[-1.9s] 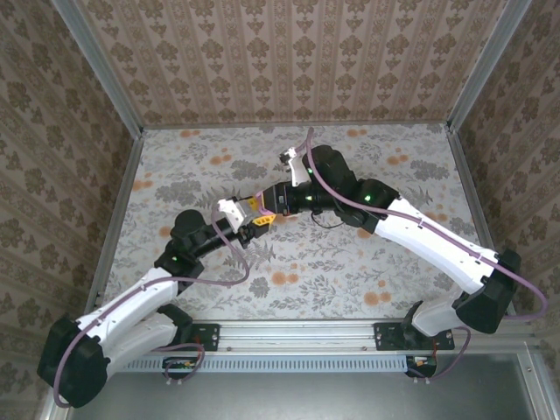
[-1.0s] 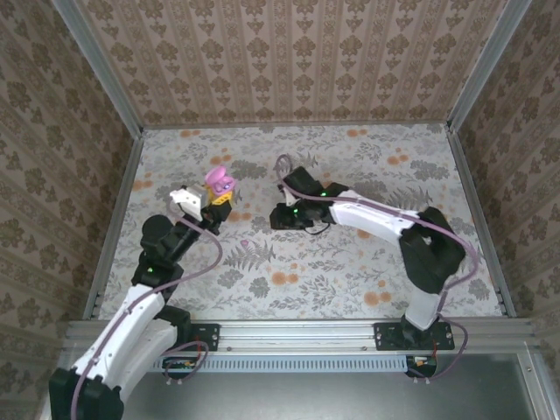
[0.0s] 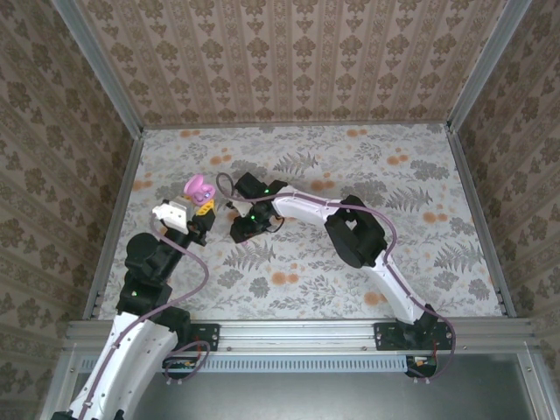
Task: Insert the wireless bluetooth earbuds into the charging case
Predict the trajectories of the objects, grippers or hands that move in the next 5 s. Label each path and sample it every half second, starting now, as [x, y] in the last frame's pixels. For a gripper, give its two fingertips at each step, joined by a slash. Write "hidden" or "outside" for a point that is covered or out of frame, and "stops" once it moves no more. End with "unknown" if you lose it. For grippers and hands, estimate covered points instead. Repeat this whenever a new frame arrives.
pink earbud: [245, 243] hidden hidden hidden [285, 252] stops
robot's right gripper: [236, 241]/[243, 238] [238, 244]/[245, 239] [241, 245]/[247, 240] [258, 252]/[264, 248] [281, 252]/[289, 249] [275, 242]/[285, 240] [280, 250]/[291, 251] stops

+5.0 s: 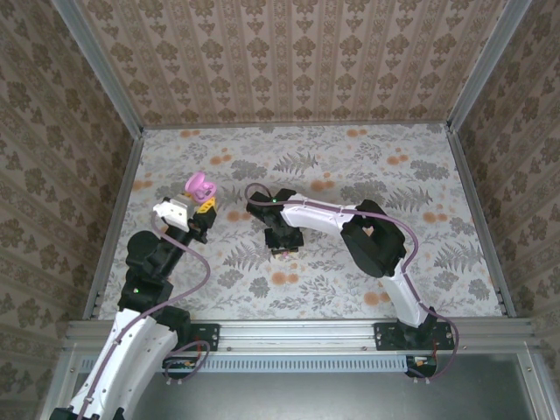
pink charging case: [200, 188] [203, 188] [227, 190] [259, 196] [267, 196] stops
pink earbud: [284, 255] [284, 255] hidden hidden hidden hidden hidden hidden hidden [274, 204] [275, 205]
pink earbud: [200, 194] [203, 194] [226, 197] [257, 203] [264, 204] stops
robot's left gripper: [199, 193]/[211, 198] [201, 193]/[213, 198] [219, 193]/[229, 199] [259, 202]/[266, 210] [267, 199]/[272, 209] stops
robot's right gripper: [282, 252]/[289, 252] [283, 253]/[289, 252] [288, 221]/[294, 222] [284, 184]/[288, 186] [275, 192]/[279, 194] [274, 197]/[278, 198] [273, 198]/[278, 198] [272, 199]/[278, 199] [276, 198]/[283, 198] stops

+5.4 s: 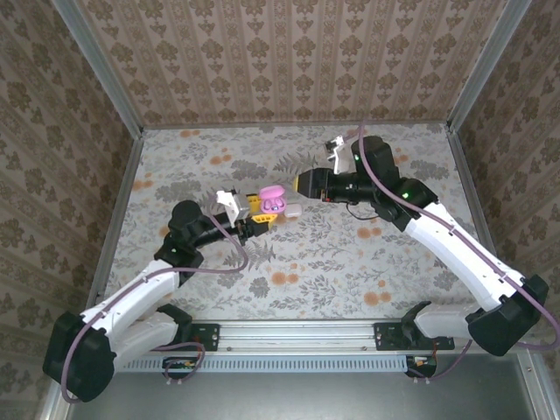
pink charging case: [272, 199] [276, 202] [281, 205] [281, 204] [283, 206] [292, 215] [303, 230] [301, 234] stops
robot's left gripper: [270, 203]/[275, 214] [278, 204]/[282, 215] [278, 203]/[282, 214] [278, 202]/[282, 213] [280, 203]/[284, 213] [289, 215]/[294, 223] [299, 230]/[304, 237] [297, 231]/[302, 239] [293, 232]/[301, 244] [261, 208]/[280, 226] [161, 194]/[194, 192]
robot's right gripper: [294, 185]/[305, 187] [283, 177]/[295, 181] [280, 184]/[291, 187] [287, 190]/[299, 193] [285, 199]/[296, 201] [325, 199]/[338, 205] [335, 200]/[348, 207] [339, 202]/[351, 209] [343, 200]/[355, 208] [376, 189]/[404, 197] [373, 196]/[403, 195]

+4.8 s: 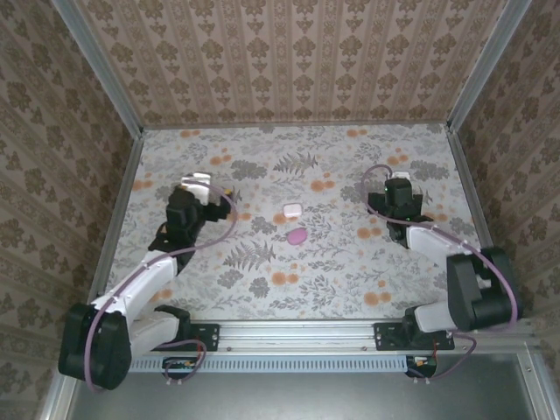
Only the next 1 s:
robot's left gripper: [193, 186]/[226, 191] [164, 206]/[195, 205] [172, 202]/[202, 203]

